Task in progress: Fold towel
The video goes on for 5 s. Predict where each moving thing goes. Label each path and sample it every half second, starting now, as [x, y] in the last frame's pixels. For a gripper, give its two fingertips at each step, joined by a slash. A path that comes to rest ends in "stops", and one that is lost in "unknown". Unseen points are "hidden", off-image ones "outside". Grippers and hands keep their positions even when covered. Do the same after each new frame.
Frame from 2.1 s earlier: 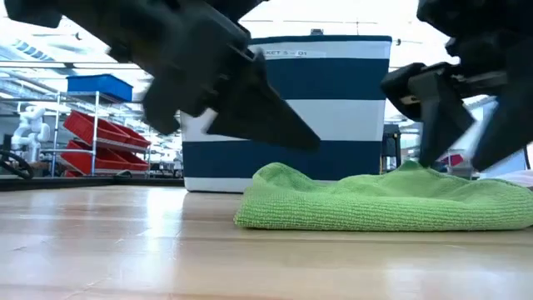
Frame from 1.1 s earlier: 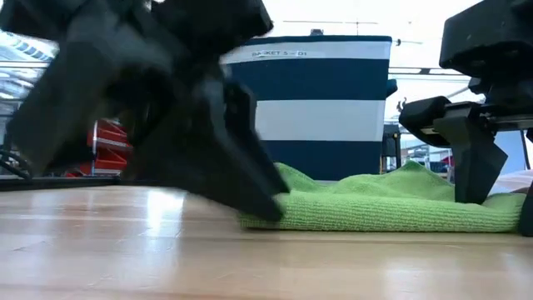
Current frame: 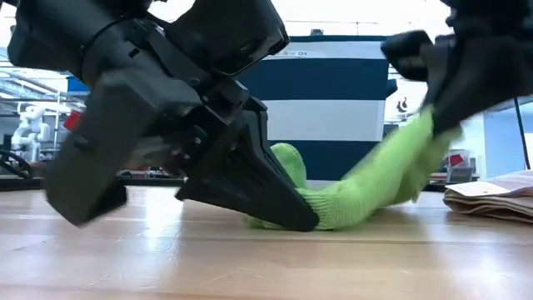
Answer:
green towel: [358, 180] [417, 151] [454, 130] [463, 103] [486, 100] [489, 121] [491, 142] [491, 150] stops
robot's left gripper: [312, 220]/[312, 221] [368, 147]/[368, 147] [391, 93]/[391, 93] [414, 52]/[415, 52] [437, 67]/[438, 67] [451, 84]/[451, 84] [473, 95]/[474, 94] [481, 120]/[482, 120] [476, 122]/[477, 122] [485, 117]/[486, 116] [485, 116]/[486, 116]
robot's right gripper: [421, 136]/[421, 136] [474, 84]/[474, 84] [524, 73]/[524, 73] [519, 67]/[519, 67] outside outside outside outside outside outside outside

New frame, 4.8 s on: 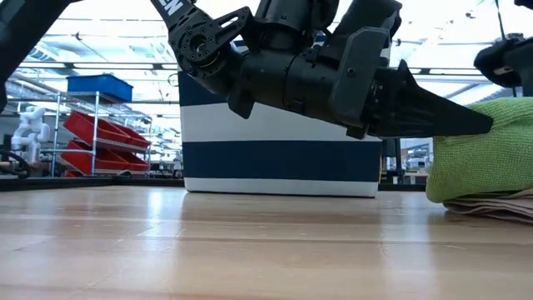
green towel: [491, 150] [491, 147] [495, 113] [500, 68] hidden hidden hidden [475, 12] [476, 38] [479, 58] [484, 69]
beige cloth: [501, 200] [501, 200] [501, 193] [497, 189] [487, 203] [441, 210] [377, 201] [325, 194] stops
robot's left gripper: [485, 117]/[486, 116] [479, 121]/[480, 120] [518, 53]/[518, 52] outside outside outside outside outside outside outside outside
robot's right gripper: outside outside outside outside outside [494, 201]/[463, 205] [383, 198]/[375, 201] [367, 134]/[355, 142] outside outside outside

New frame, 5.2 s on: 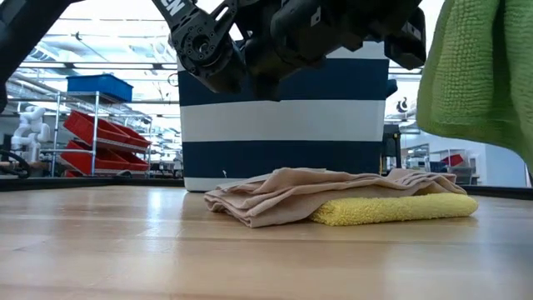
green towel: [487, 71] [487, 90] [487, 88] [483, 96] [425, 110] [392, 130] [391, 123] [371, 116] [346, 111] [325, 117] [315, 141]
robot's left gripper: outside outside outside [453, 48]/[453, 47] [348, 79]/[348, 79] [329, 92]/[328, 92] [364, 66]/[364, 65] [360, 46]/[360, 46] [301, 61]/[301, 61] [296, 72]/[295, 71] [279, 112]/[278, 112]
robot's right gripper: outside outside outside outside [512, 41]/[512, 41] [457, 97]/[457, 97] [449, 97]/[449, 97] [441, 87]/[441, 87] [419, 81]/[419, 81] [382, 95]/[382, 95] [354, 108]/[354, 108]

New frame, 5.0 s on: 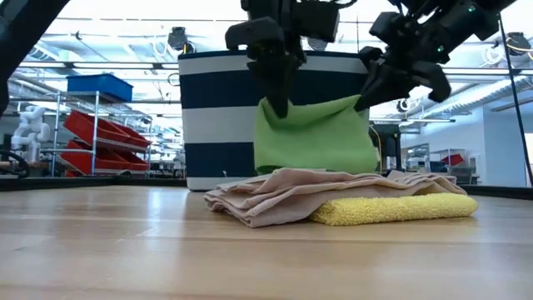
green towel: [315, 141] [321, 144] [332, 153] [343, 161] [354, 169] [351, 169] [348, 168] [347, 167] [346, 167] [347, 169] [350, 176]
beige cloth: [325, 194] [325, 194] [319, 195] [314, 196] [308, 197] [308, 199] [308, 201] [308, 201] [308, 201] [306, 201] [301, 202]
yellow towel: [391, 208] [391, 208] [388, 210] [384, 211] [380, 212] [380, 212] [380, 212] [380, 212] [380, 212] [377, 212] [370, 210]
robot's left gripper: [279, 112]/[278, 112] [282, 120]/[281, 119] [297, 145]/[296, 144] [320, 128]/[319, 127] [307, 186]/[303, 186] [313, 178]/[295, 175] [317, 163]/[300, 165] [352, 141]/[343, 147] [362, 147]/[359, 159] [365, 168]/[364, 191] [359, 175]/[360, 213]
robot's right gripper: [354, 108]/[354, 108] [380, 112]/[380, 112] [436, 137]/[435, 137] [461, 190]/[457, 191] [480, 188]/[458, 192] [430, 95]/[404, 108] [437, 94]/[396, 106] [481, 154]/[404, 157] [463, 191]/[395, 171] [467, 215]/[398, 189] [403, 223]/[375, 203]

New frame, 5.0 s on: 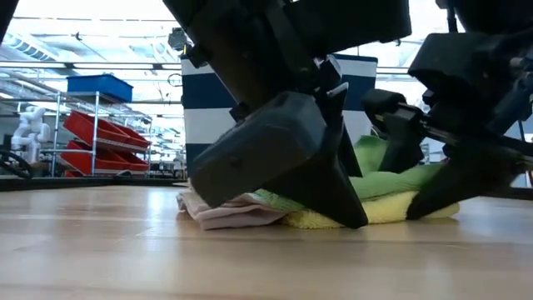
green towel: [350, 176] [347, 164] [349, 158] [358, 163] [366, 167] [350, 160] [341, 121] hidden hidden hidden hidden
beige cloth: [301, 202] [316, 189] [326, 182] [330, 184] [333, 186] [316, 179] [316, 153] [312, 46] [297, 22] [287, 2] [292, 8]
yellow towel: [370, 210] [375, 192] [381, 185] [385, 192] [389, 199] [366, 191] [356, 167] [346, 58] hidden hidden [321, 7]
robot's left gripper: [359, 175]/[360, 213] [339, 191]/[344, 229] [334, 197]/[336, 205] [330, 200]/[330, 205] [333, 197]/[333, 201] [340, 189]/[341, 194] [342, 147]/[342, 151] [339, 24]/[339, 28] outside outside outside
robot's right gripper: [403, 223]/[375, 203] [384, 189]/[382, 188] [400, 162]/[398, 162] [435, 180]/[394, 172] [441, 227]/[398, 210] [400, 211]/[389, 201] [393, 172]/[391, 171] [372, 36]/[371, 36] outside outside outside

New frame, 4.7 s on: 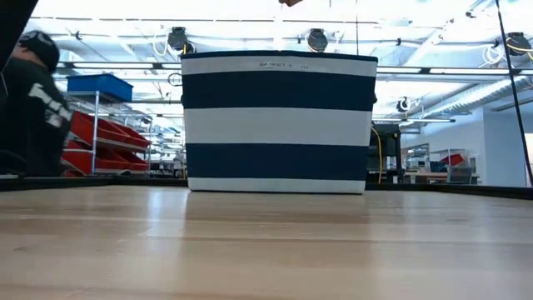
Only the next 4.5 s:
beige cloth: [291, 2] [293, 12] [279, 41] hidden hidden hidden hidden hidden hidden hidden
yellow towel: hidden [321, 7] [300, 37] hidden hidden hidden hidden hidden hidden hidden
robot's left gripper: outside outside [294, 37]/[293, 37] [280, 84]/[279, 84] [276, 99]/[275, 100] [272, 108]/[269, 111] [274, 107]/[271, 110] [280, 79]/[278, 84] outside outside
robot's right gripper: outside outside [297, 19]/[297, 19] [291, 67]/[291, 67] [293, 84]/[292, 83] [295, 88]/[294, 85] [295, 87]/[294, 85] [296, 50]/[296, 49] outside outside

